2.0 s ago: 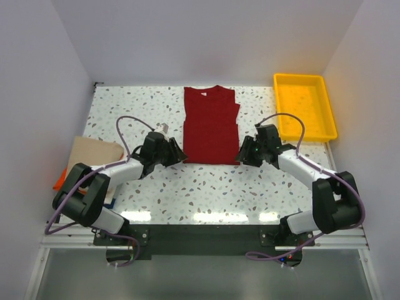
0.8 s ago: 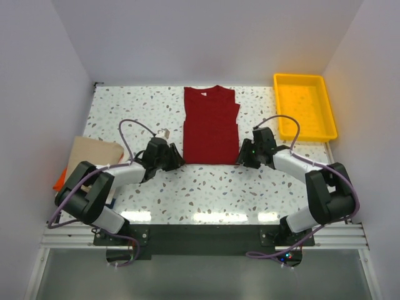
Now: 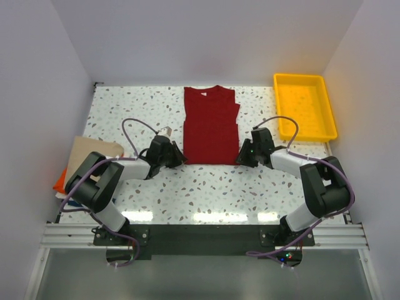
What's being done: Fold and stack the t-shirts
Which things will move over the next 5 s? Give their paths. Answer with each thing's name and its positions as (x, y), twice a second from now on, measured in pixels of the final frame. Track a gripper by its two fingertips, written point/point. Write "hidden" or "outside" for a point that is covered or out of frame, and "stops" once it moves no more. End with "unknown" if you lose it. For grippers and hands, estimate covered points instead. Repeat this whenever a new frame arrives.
dark red t-shirt: (211, 126) (207, 133) (209, 152) (210, 149) (210, 142) (208, 133) stops
robot's left gripper: (185, 159)/(186, 159) (182, 165)/(182, 165) (178, 188)/(178, 188) (183, 170)/(183, 170) (185, 131)/(185, 131) (183, 114)/(187, 111) (176, 107)/(178, 106) (192, 121)/(193, 121) (182, 117)/(185, 115) (170, 116)/(180, 112) (175, 131)/(187, 126)
robot's right gripper: (235, 161)/(239, 162) (236, 165)/(236, 165) (243, 185)/(243, 185) (243, 174)/(243, 174) (235, 132)/(235, 132) (227, 113)/(233, 116) (234, 109)/(239, 112) (220, 121)/(223, 122) (230, 111)/(233, 116) (237, 112)/(246, 118) (232, 131)/(243, 135)

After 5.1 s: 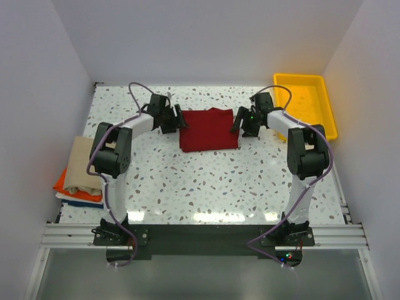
dark red t-shirt: (208, 130) (211, 131) (194, 132) (142, 129) (106, 125) (97, 124) (92, 132) (86, 155) (84, 161) stops
robot's left gripper: (176, 131)/(188, 127) (190, 132)/(190, 132) (175, 132)/(175, 132) (123, 120)/(123, 120) (95, 111)/(95, 111) (83, 104)/(83, 104) (74, 115)/(74, 115) (70, 166)/(82, 143) (109, 145)/(126, 129) (162, 154)/(182, 149) (168, 151)/(188, 149)
robot's right gripper: (231, 131)/(242, 135) (230, 132)/(241, 136) (233, 130)/(244, 134) (233, 128)/(245, 132) (232, 127)/(244, 131) (231, 128)/(243, 132) (231, 126)/(243, 129) (227, 138)/(240, 140) (229, 138)/(243, 139) (233, 139)/(252, 141) (240, 138)/(260, 140)

